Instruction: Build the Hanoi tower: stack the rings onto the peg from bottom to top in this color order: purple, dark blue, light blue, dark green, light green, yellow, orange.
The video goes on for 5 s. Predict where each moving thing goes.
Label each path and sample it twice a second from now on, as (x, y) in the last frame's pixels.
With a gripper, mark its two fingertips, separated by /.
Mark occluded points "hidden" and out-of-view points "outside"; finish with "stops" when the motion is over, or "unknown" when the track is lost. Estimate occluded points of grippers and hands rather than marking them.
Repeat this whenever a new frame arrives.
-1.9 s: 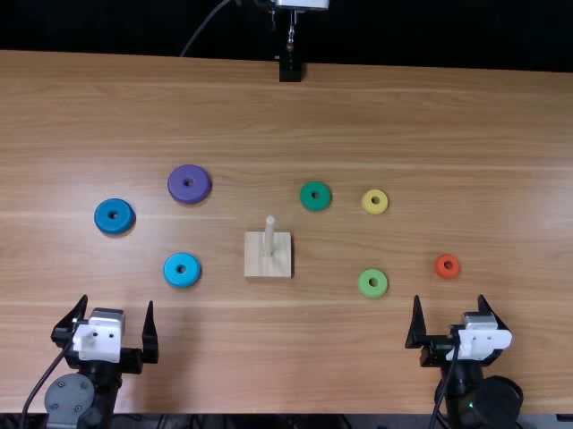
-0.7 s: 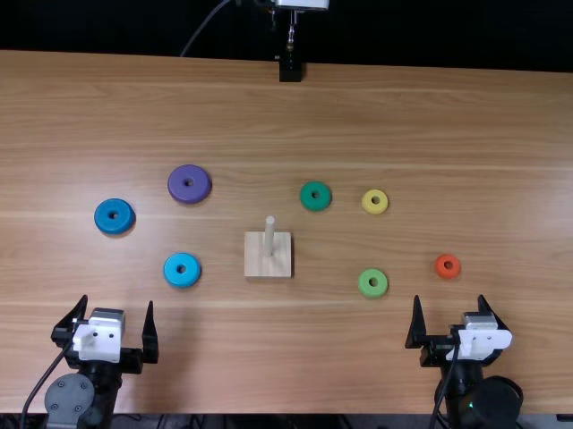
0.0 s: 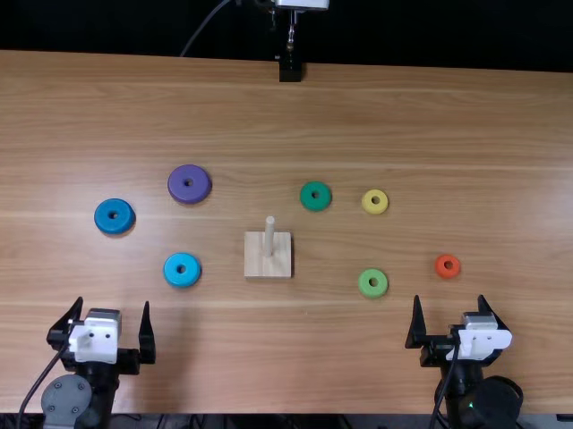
robot's left gripper: (84, 297)/(147, 302) (39, 270)/(111, 261) (80, 237)/(145, 236) (114, 200)/(172, 208) (152, 187)/(201, 202) (161, 182)/(208, 198) (166, 173)/(212, 189) (168, 180)/(212, 195) (174, 175)/(211, 188) (175, 175)/(212, 189) (146, 165)/(188, 185)

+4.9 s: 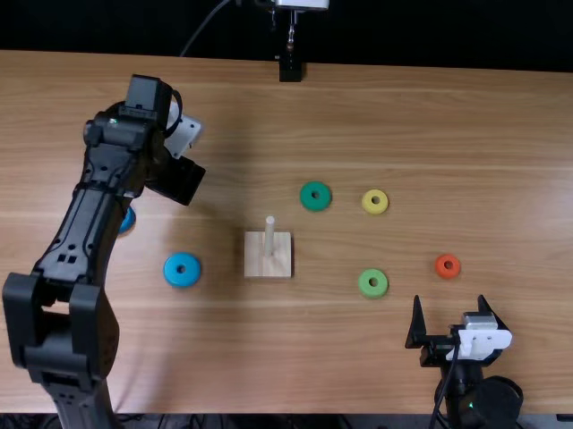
purple ring: hidden (187, 181) (209, 189) (241, 199) (259, 207) (267, 212) hidden hidden hidden hidden hidden
robot's left gripper: (151, 170)/(192, 188) (157, 166)/(200, 190) (181, 184)/(229, 206) (210, 193)/(258, 216) (231, 202)/(278, 226) (237, 206)/(284, 230) (248, 213)/(293, 237) (249, 213)/(294, 237) (249, 214)/(293, 237) (240, 211)/(291, 237) (232, 207)/(286, 233)

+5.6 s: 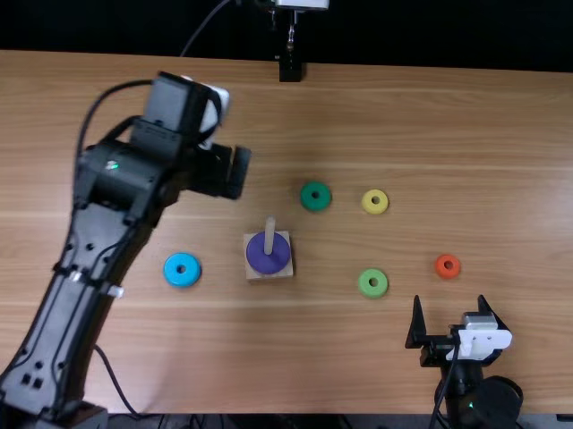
robot's left gripper: (175, 148)/(239, 163) (91, 171)/(155, 170) (65, 212)/(127, 205) (82, 228)/(138, 233) (88, 212)/(141, 218) (86, 209)/(138, 214) (83, 208)/(134, 212) (84, 209)/(135, 213) (85, 211)/(136, 215) (89, 215)/(133, 218) (91, 211)/(129, 214)

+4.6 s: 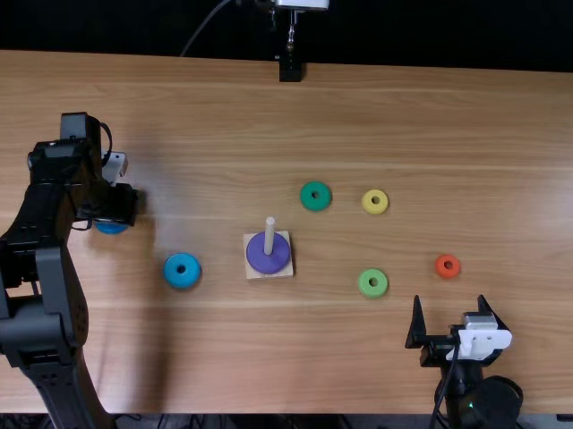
dark blue ring: (112, 216) (112, 213) (113, 209) (141, 213) (173, 219) (214, 226) (241, 222) (256, 220) (265, 222) (269, 222) (270, 234)
robot's left gripper: (93, 215)/(130, 217) (89, 209)/(127, 212) (85, 205)/(129, 210) (127, 188)/(172, 194) (154, 216)/(200, 226) (193, 216)/(239, 228) (224, 213)/(268, 229) (241, 210)/(283, 227) (252, 212)/(293, 229) stops

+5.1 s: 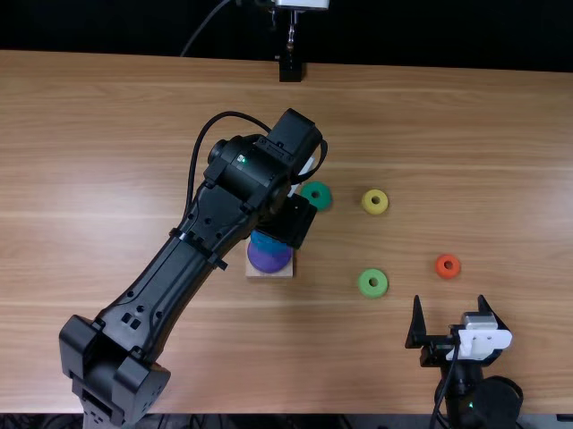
dark blue ring: (270, 236) (270, 248) stops
light blue ring: hidden hidden hidden (182, 270) (182, 270) hidden hidden hidden hidden hidden (173, 248)
robot's left gripper: (250, 211)/(296, 230) (244, 201)/(296, 222) (200, 159)/(259, 171) (142, 199)/(202, 203) (136, 255)/(193, 259) (139, 265)/(193, 277) (146, 271)/(197, 283) (154, 264)/(204, 278) (160, 268)/(199, 279) (165, 264)/(199, 274) (156, 248)/(194, 258)

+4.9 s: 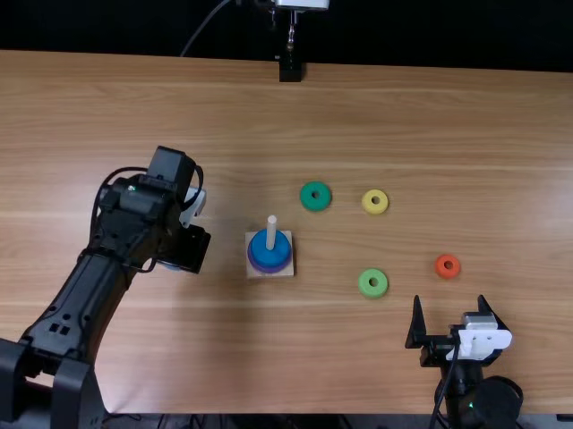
light blue ring: (176, 252) (178, 236) (215, 223) hidden hidden hidden hidden (269, 246) stops
robot's left gripper: (159, 250)/(196, 260) (152, 228)/(194, 237) (200, 217)/(241, 228) (240, 204)/(280, 215) (253, 207)/(293, 218) (252, 209)/(292, 220) (249, 218)/(289, 228) (248, 218)/(290, 229) (243, 217)/(295, 230) (222, 182)/(280, 190) (117, 194)/(178, 187)

